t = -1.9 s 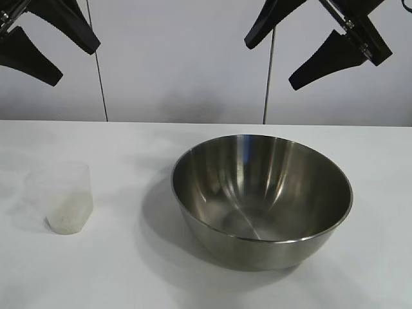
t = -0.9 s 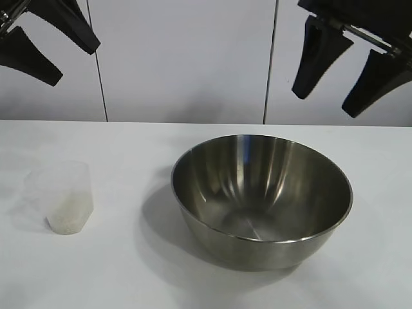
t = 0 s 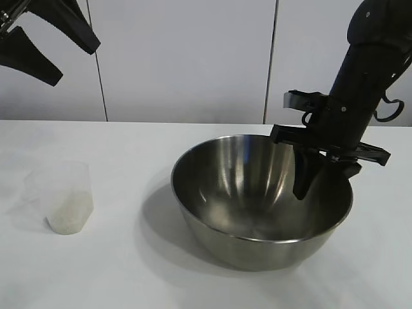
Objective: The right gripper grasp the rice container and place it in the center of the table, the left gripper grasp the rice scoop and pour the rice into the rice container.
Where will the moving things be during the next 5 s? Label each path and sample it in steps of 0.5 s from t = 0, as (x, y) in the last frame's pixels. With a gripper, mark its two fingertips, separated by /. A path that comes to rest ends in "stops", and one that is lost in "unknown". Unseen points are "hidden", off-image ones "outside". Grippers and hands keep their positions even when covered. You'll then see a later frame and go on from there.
stainless steel bowl: (261, 201) (237, 150) (185, 164) (172, 188) (172, 194) stops
right gripper: (299, 197)/(331, 196) (295, 161)/(308, 160) (253, 175)/(262, 172) (240, 196)/(249, 193) (227, 183)/(265, 189) (331, 75)/(362, 85) outside outside outside outside outside

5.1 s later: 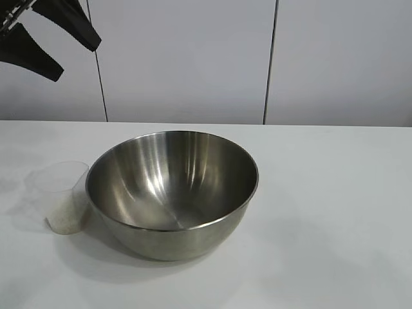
left gripper: (97, 46)/(60, 76) (80, 26)/(45, 45) (62, 6)/(29, 15) outside outside outside outside outside outside (28, 207)/(26, 216) (34, 204)/(32, 212)

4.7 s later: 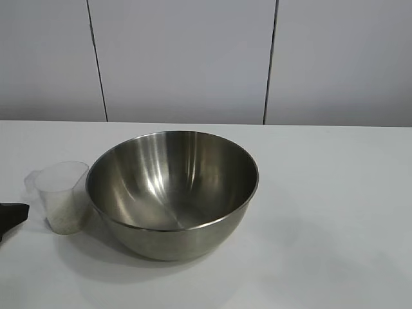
clear plastic rice scoop: (63, 196) (65, 196) (66, 196) (65, 195) (58, 194) (44, 169) (42, 102) (64, 86) (91, 86) (118, 89) (130, 103)
left gripper: (28, 207)/(26, 216) (37, 202)/(35, 210) (47, 196)/(44, 204) (49, 190)/(44, 199) (44, 183)/(33, 191) (31, 156)/(18, 162) (32, 78)/(12, 85) (63, 55)/(45, 62) (101, 50)/(88, 56) (138, 48)/(129, 53) (159, 61)/(148, 68)

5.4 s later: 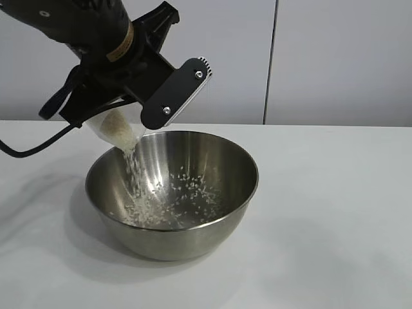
clear plastic rice scoop: (118, 116) (115, 113) (139, 98) (157, 76) (155, 54) (77, 45) (9, 69) (18, 115) (27, 161) (32, 185) (34, 194)
left gripper: (138, 82)/(129, 89) (137, 86)/(129, 92) (157, 67)/(148, 72) (160, 47)/(151, 53) (142, 32)/(130, 38) (61, 28)/(44, 35) outside outside (14, 164)/(5, 170) (15, 171)/(6, 179) (15, 184)/(7, 194)

